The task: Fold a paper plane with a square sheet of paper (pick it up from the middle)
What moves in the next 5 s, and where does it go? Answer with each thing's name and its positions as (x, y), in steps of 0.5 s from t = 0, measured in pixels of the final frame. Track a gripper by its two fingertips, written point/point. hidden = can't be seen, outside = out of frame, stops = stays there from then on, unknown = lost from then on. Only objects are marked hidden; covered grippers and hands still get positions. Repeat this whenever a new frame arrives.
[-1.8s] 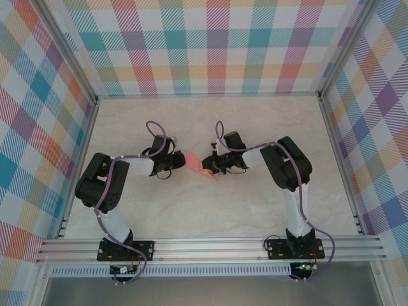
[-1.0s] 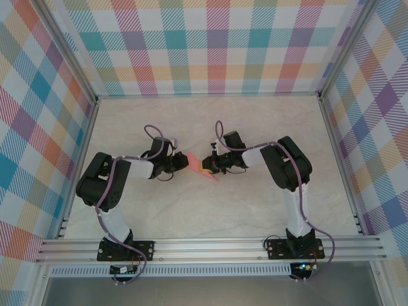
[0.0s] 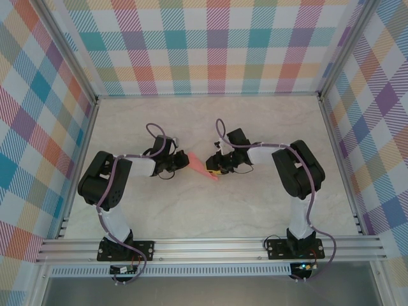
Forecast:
robot's left gripper: (188, 161)/(188, 161) (188, 162)/(189, 161) (189, 162)/(192, 161) (190, 162)/(193, 161) (189, 162)/(192, 161) (189, 162)/(192, 161) (188, 159)/(192, 158) (190, 164)/(193, 163) (194, 165)/(197, 164) stops
robot's right gripper: (205, 169)/(209, 171) (209, 165)/(215, 166) (205, 175)/(209, 175) (204, 177)/(209, 177) (206, 176)/(210, 176) (208, 177)/(208, 177) stops

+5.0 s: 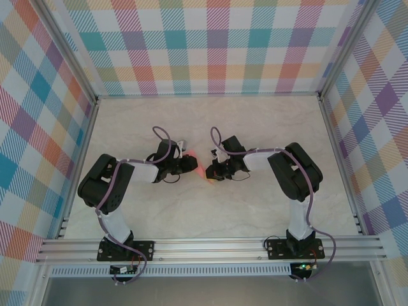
robot's right gripper: (206, 178)/(206, 178) (206, 178)/(206, 178) (206, 178)/(206, 178) (206, 178)/(206, 178) (206, 177)/(206, 177) (207, 177)/(207, 177) (207, 177)/(207, 177) (207, 176)/(208, 177) (208, 167)/(212, 168) (203, 166)/(208, 166) (203, 170)/(207, 171)

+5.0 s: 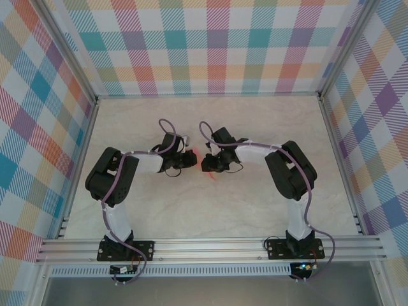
robot's right gripper: (203, 171)/(207, 171) (203, 169)/(203, 169) (205, 167)/(205, 167) (205, 168)/(205, 168) (205, 168)/(205, 168) (208, 161)/(210, 162) (201, 168)/(202, 168) (202, 169)/(204, 169) (205, 171)/(206, 171) stops

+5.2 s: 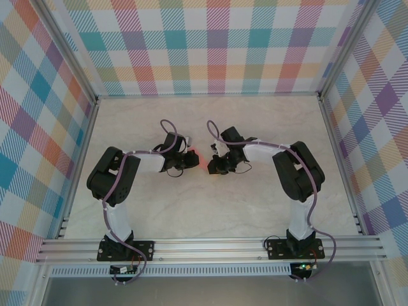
robot's right gripper: (208, 174)/(210, 174) (210, 174)/(211, 174) (211, 175)/(212, 175) (211, 176)/(212, 176) (210, 168)/(213, 168) (204, 170)/(207, 170) (205, 170)/(207, 170) (205, 168)/(207, 168) (207, 167)/(211, 168) (209, 165)/(212, 166) (202, 166)/(203, 166)

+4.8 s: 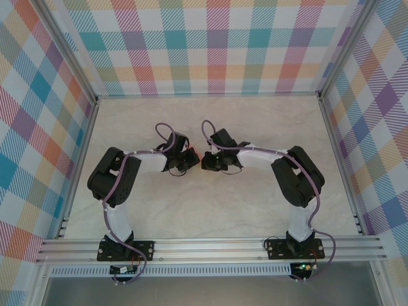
robot's right gripper: (203, 166)/(204, 167) (202, 165)/(203, 165) (204, 164)/(205, 164) (208, 163)/(208, 164) (210, 163)/(210, 163) (212, 162)/(213, 163) (207, 165)/(208, 166) (210, 167)/(211, 167) (212, 165)/(213, 165) (214, 166)/(214, 166) (217, 167)/(217, 167)

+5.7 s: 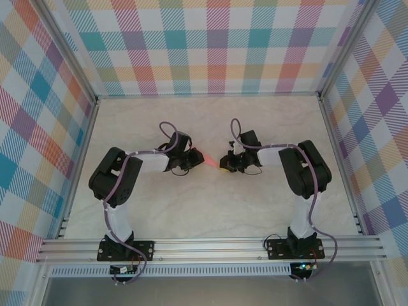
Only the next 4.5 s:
robot's left gripper: (201, 162)/(203, 160) (215, 164)/(217, 163) (216, 165)/(217, 164) (210, 162)/(212, 162) (199, 156)/(200, 156) (187, 150)/(189, 150) (180, 146)/(182, 145) (178, 144)/(183, 142) (176, 159)/(189, 154) (191, 154)/(208, 151)
robot's right gripper: (220, 168)/(220, 168) (220, 168)/(220, 168) (220, 168)/(220, 168) (220, 168)/(220, 168) (220, 168)/(220, 168) (220, 168)/(220, 168) (220, 168)/(220, 168) (221, 167)/(222, 168) (226, 147)/(236, 150) (237, 154)/(254, 157)

